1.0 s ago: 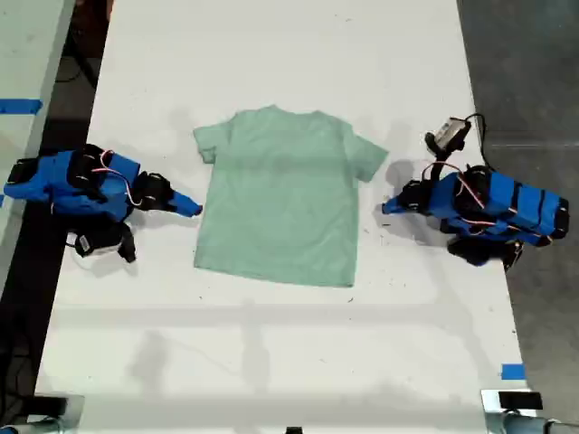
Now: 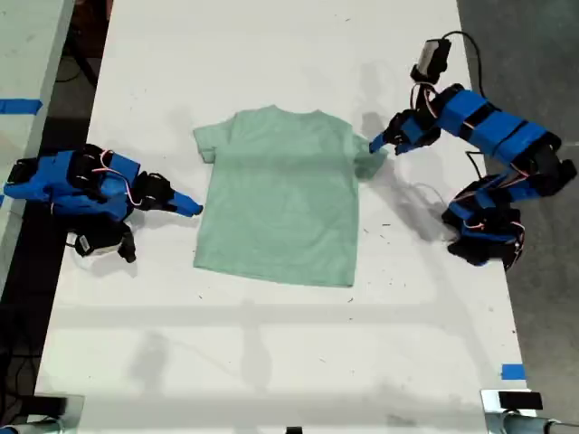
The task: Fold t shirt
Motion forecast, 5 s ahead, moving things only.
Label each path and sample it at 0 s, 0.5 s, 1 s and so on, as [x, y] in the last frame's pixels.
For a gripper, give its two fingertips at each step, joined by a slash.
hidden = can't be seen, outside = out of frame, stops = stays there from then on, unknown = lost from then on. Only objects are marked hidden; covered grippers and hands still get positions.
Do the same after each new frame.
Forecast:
mint green t-shirt: [284, 193] [284, 193] [297, 193] [292, 195] stops
robot's left gripper: [196, 213]/[198, 212] [196, 213]/[198, 212] [196, 213]/[198, 212] [196, 213]/[198, 212] [196, 213]/[198, 212] [196, 213]/[198, 212] [196, 213]/[199, 212] [196, 213]/[199, 212] [196, 213]/[199, 212] [196, 213]/[199, 212] [199, 205]/[203, 202]
robot's right gripper: [394, 146]/[411, 150] [392, 158]/[403, 160] [388, 139]/[389, 139] [324, 149]/[326, 149] [317, 153]/[323, 152] [378, 187]/[379, 186] [378, 208]/[379, 208] stops

